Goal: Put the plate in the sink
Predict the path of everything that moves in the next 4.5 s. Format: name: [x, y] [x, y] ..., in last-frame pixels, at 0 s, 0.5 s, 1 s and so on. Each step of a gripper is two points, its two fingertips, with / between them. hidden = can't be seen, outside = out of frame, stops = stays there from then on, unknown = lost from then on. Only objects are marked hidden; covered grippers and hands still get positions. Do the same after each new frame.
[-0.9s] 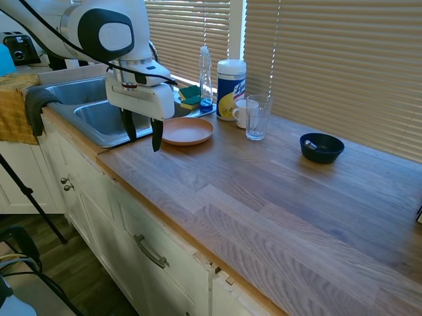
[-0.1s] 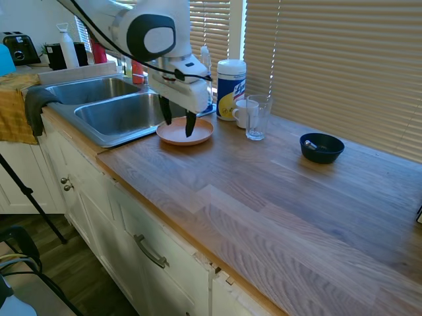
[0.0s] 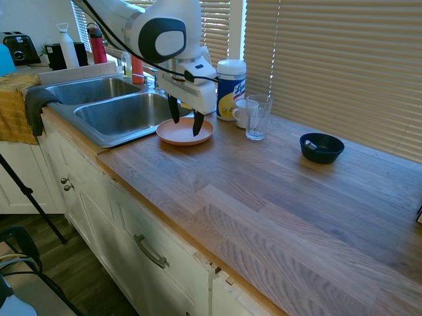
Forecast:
orange plate: [185, 131] [185, 131] [185, 131] [183, 130] [181, 128] [178, 127] [175, 126] [163, 124] [147, 122] [130, 120]
gripper: [195, 133]/[177, 122] [213, 137]/[196, 124] [210, 140]/[193, 127] [208, 141]/[190, 128] [203, 140]/[194, 133] [200, 138]/[197, 136] [196, 135]/[196, 135] [185, 114]/[185, 114] [149, 94]/[149, 94] [148, 111]/[148, 111]

